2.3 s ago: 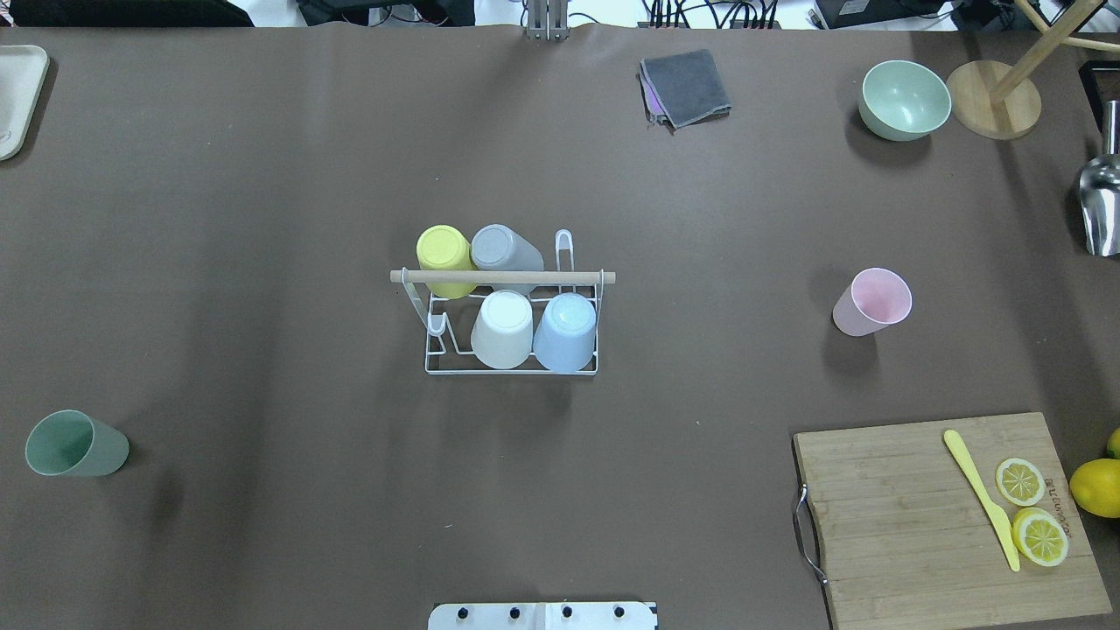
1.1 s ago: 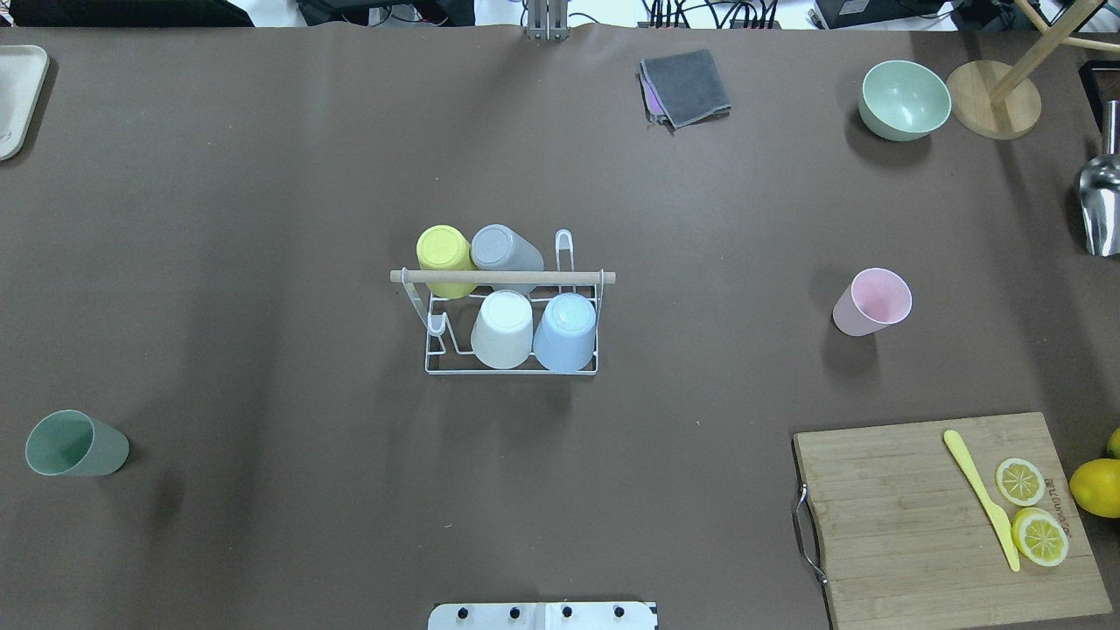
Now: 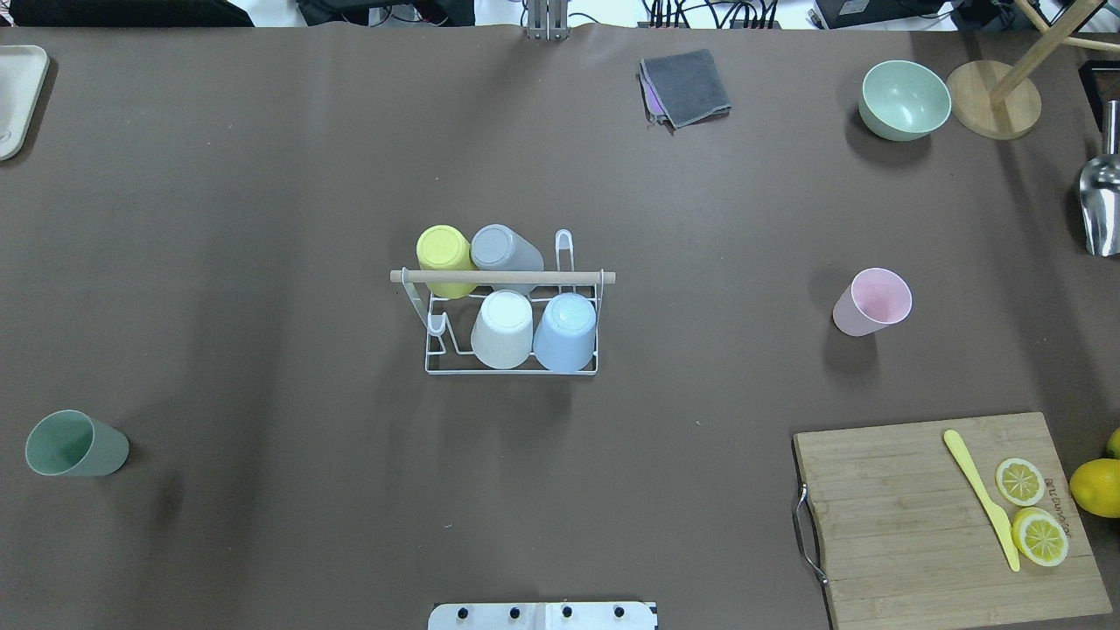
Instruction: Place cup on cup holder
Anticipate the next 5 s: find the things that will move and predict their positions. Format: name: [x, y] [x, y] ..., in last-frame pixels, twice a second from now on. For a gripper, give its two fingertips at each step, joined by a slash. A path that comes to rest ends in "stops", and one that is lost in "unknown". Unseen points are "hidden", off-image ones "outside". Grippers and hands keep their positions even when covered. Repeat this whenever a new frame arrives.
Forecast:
robot's left gripper: outside outside outside outside outside outside outside outside/[33, 212] outside/[52, 233] [42, 272]/[111, 279] [63, 308]/[128, 318]
robot's right gripper: outside outside outside [966, 148]/[1035, 151] [862, 142]/[927, 143] [814, 190]/[877, 186] [826, 234]/[887, 225] [833, 254]/[891, 244] [826, 264]/[884, 257] [816, 289]/[875, 283] [818, 306]/[877, 298]

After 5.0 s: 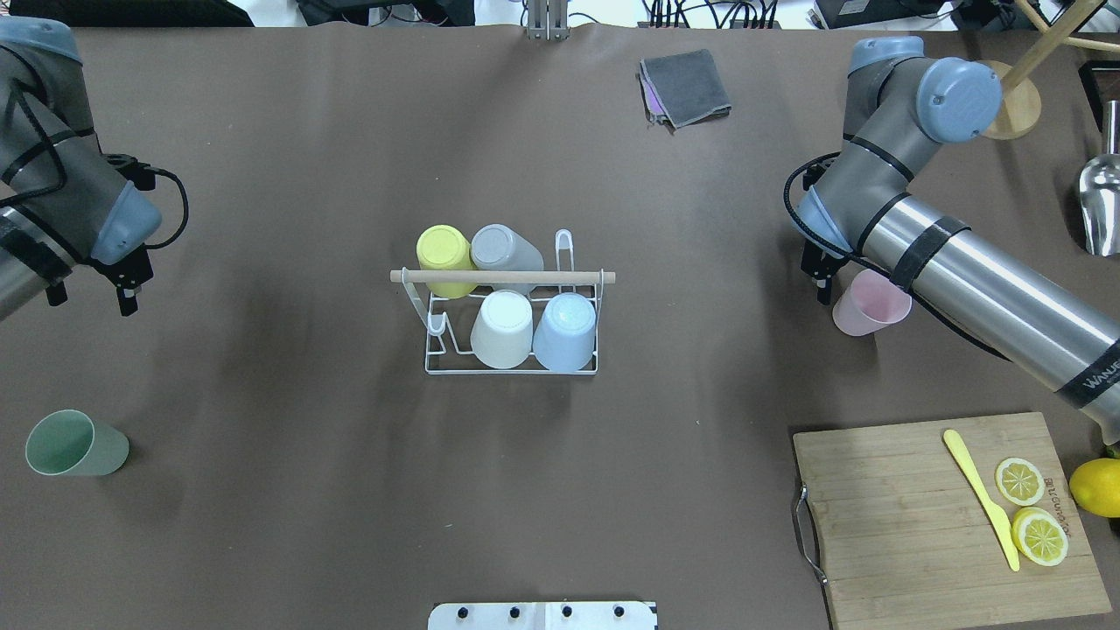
pink cup: [871, 301] [871, 301] [871, 301] [871, 301] [871, 301] [871, 302] [871, 304] [870, 292] [872, 238] [873, 184] [878, 106]
robot's left gripper: [63, 305]/[128, 314] [61, 343]/[126, 351] [70, 364]/[137, 369] [74, 383]/[141, 388] [76, 398]/[143, 404] [73, 409]/[141, 415] [67, 417]/[135, 423] [66, 422]/[135, 429] [63, 429]/[131, 435] [63, 434]/[128, 439] [70, 441]/[123, 445]
robot's right gripper: [818, 305]/[876, 297] [821, 315]/[879, 307] [821, 317]/[879, 309] [823, 319]/[882, 312] [823, 321]/[882, 314] [825, 323]/[881, 317] [828, 327]/[872, 324] [829, 321]/[873, 318] [829, 277]/[874, 274] [822, 212]/[867, 210] [824, 129]/[867, 122]

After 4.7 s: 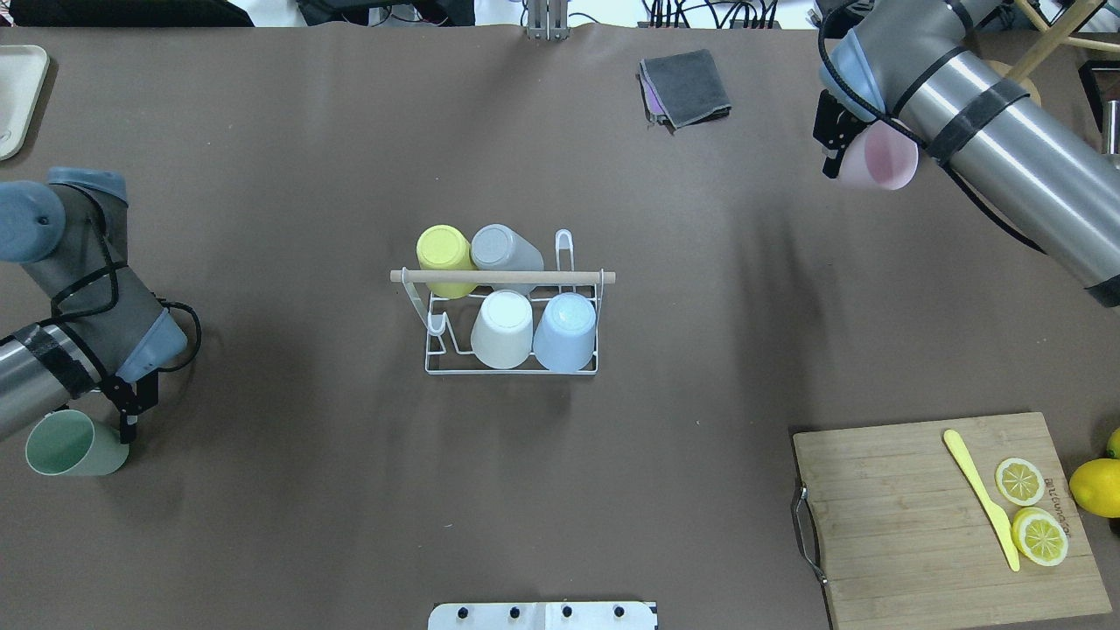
green cup: [75, 445] [78, 450] [81, 455] [81, 452] [79, 445] [80, 403] [81, 362] [82, 320] [141, 237] [132, 180] [137, 133]
pink cup: [875, 156] [879, 84] [880, 38] [850, 36] [770, 44] [723, 90] [676, 136] [629, 182] [613, 147] [593, 149] [580, 172]
robot's left gripper: [65, 436]/[127, 441] [72, 443]/[121, 447] [76, 450]/[125, 452] [75, 447]/[125, 448] [73, 442]/[123, 442] [71, 426]/[121, 425] [67, 370]/[117, 366] [89, 295]/[133, 288] [135, 231]/[174, 224] [123, 161]/[159, 152] [129, 114]/[162, 105]
robot's right gripper: [823, 181]/[867, 178] [822, 108]/[863, 97] [827, 60]/[868, 33] [787, 50]/[828, 15] [706, 52]/[750, 21] [638, 72]/[683, 48] [591, 148]/[628, 123] [574, 177]/[610, 147] [563, 140]/[602, 111] [541, 147]/[580, 119] [530, 176]/[567, 148]

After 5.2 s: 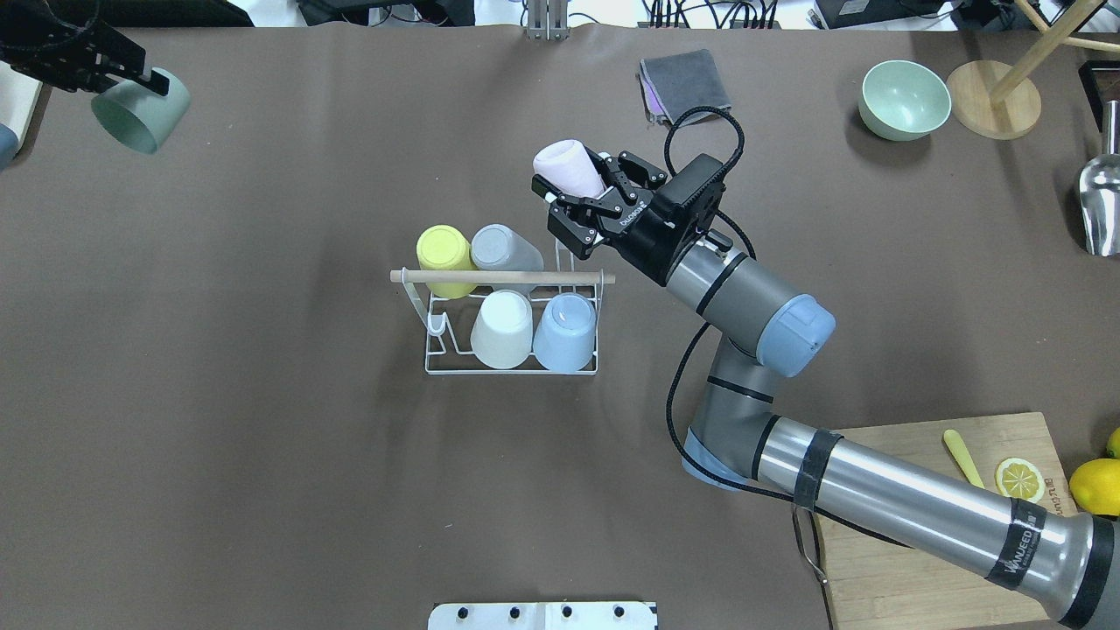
green cup: [140, 110] [194, 81] [248, 51] [275, 45] [285, 59] [316, 106] [372, 185] [408, 240] [424, 258] [433, 262] [439, 269]
pink cup: [574, 184] [569, 196] [565, 208] [563, 244] [563, 260] stops
robot's left gripper: [135, 89]/[168, 82] [164, 45]/[195, 38] [227, 29]/[251, 19] [270, 36]/[286, 25] [247, 39]/[254, 26] [305, 106]/[312, 100] [366, 185]/[378, 196] [397, 225]/[410, 245] [406, 238]/[421, 257] [413, 237]/[431, 254] [419, 251]/[438, 267]
robot's right gripper: [526, 179]/[564, 151] [518, 198]/[556, 170] [517, 207]/[554, 179] [515, 214]/[564, 176] [533, 166]/[584, 127] [577, 90]/[630, 52] [617, 60]/[677, 28] [694, 68]/[765, 33] [782, 133]/[857, 97] [914, 135]/[996, 102] [987, 164]/[1072, 140]

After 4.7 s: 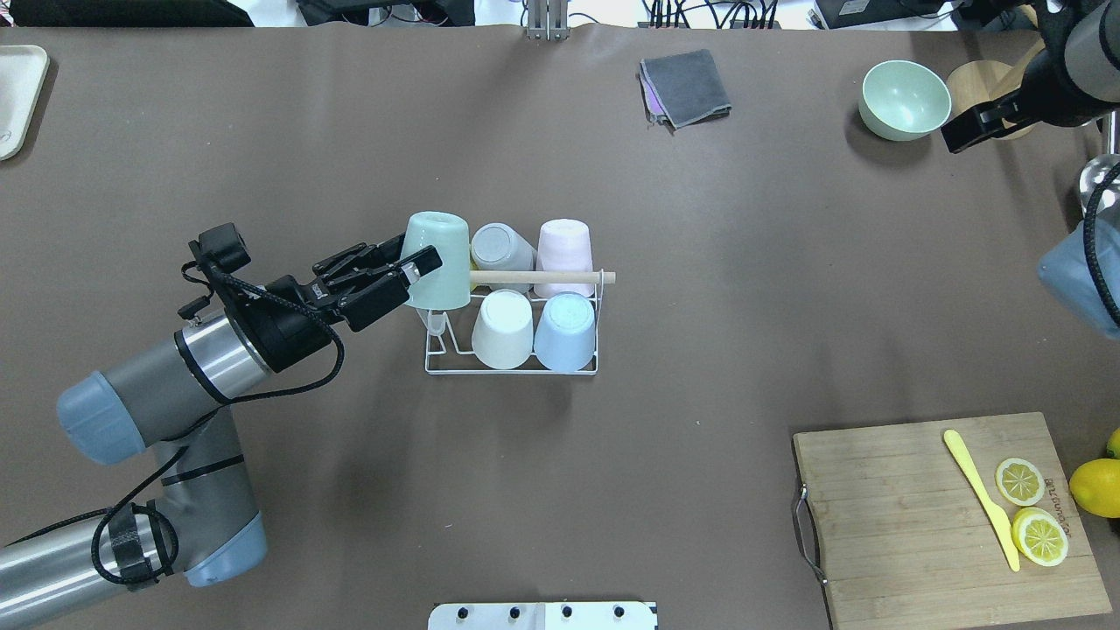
green cup: [436, 263] [440, 272] [437, 280] [437, 272] [431, 267] [431, 288] [432, 308] stops
robot's left gripper: [415, 241]/[435, 257] [419, 256]/[439, 272] [416, 258]/[436, 274] [415, 250]/[435, 265] [408, 248]/[430, 264] [408, 251]/[431, 266] [387, 247]/[414, 268] [378, 233]/[405, 254] [312, 149]/[348, 165] [239, 99]/[289, 107] [159, 73]/[215, 75]
robot's right gripper: [948, 145]/[1031, 116] [1018, 174]/[1103, 156] outside outside outside outside outside outside outside outside outside

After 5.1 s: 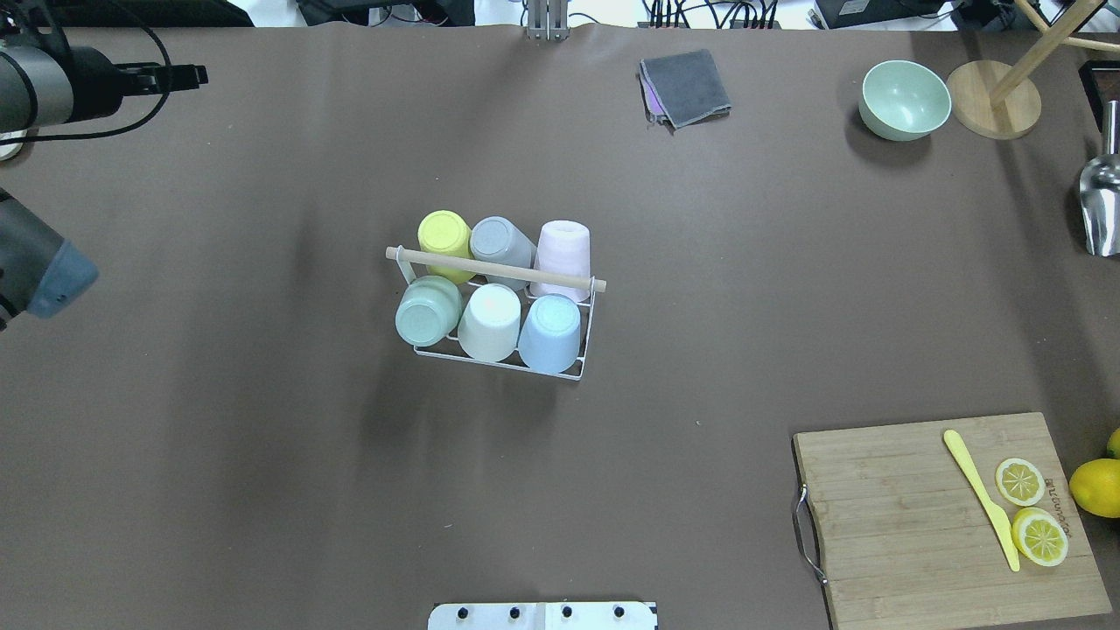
robot's left gripper: [140, 74]/[197, 75] [46, 107]/[114, 110] outside/[27, 167] outside outside outside outside outside outside outside outside

